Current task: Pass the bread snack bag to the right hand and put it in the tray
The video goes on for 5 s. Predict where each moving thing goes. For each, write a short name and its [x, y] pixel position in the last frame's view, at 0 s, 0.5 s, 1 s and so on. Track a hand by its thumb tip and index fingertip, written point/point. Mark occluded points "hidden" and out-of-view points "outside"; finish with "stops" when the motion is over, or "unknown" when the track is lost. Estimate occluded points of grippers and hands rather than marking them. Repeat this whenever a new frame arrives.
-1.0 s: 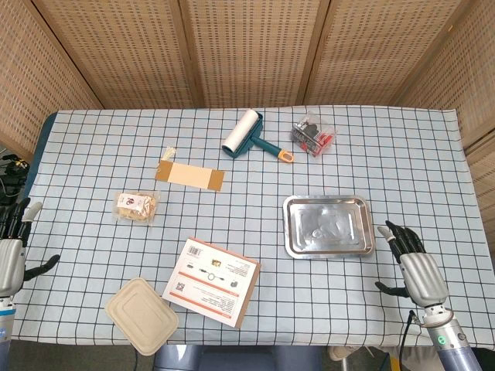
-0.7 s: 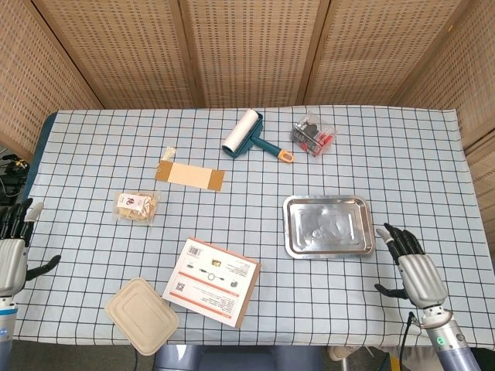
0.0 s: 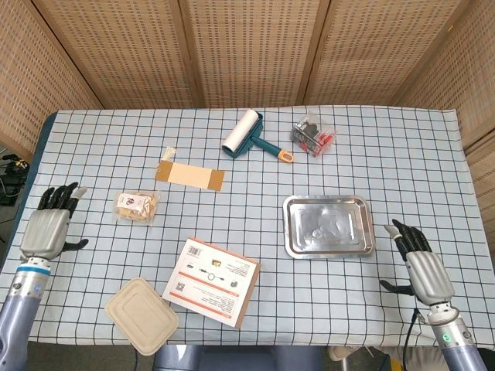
clear bread snack bag: [136, 207] [136, 207] [138, 207] [171, 197] [232, 204] [242, 210] [242, 210] [242, 210] [242, 210] [241, 209] [234, 214]
left robot hand: [87, 240]/[85, 189] [111, 223]/[115, 176] [127, 217]/[136, 188] [158, 208]/[167, 178] [216, 212]/[229, 184] [223, 224]/[240, 179] [142, 224]/[148, 173] [91, 242]/[83, 189] [78, 248]/[66, 194] stops
right robot hand: [381, 281]/[385, 226] [385, 278]/[390, 222] [388, 275]/[396, 219] [390, 273]/[400, 217] [396, 271]/[408, 216] [396, 271]/[407, 216] [387, 270]/[393, 215] [334, 253]/[329, 198] [271, 242]/[259, 191] [250, 238]/[238, 190] [240, 235]/[231, 197]

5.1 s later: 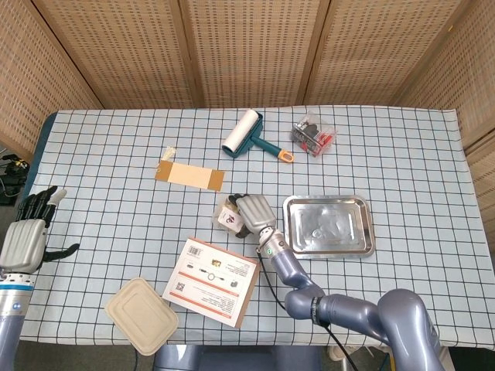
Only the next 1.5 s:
clear bread snack bag: [232, 216] [252, 204] [318, 209] [326, 221]
right robot hand: [237, 235]/[229, 199] [258, 223]/[248, 188] [322, 229]/[318, 192] [333, 238]/[333, 198]

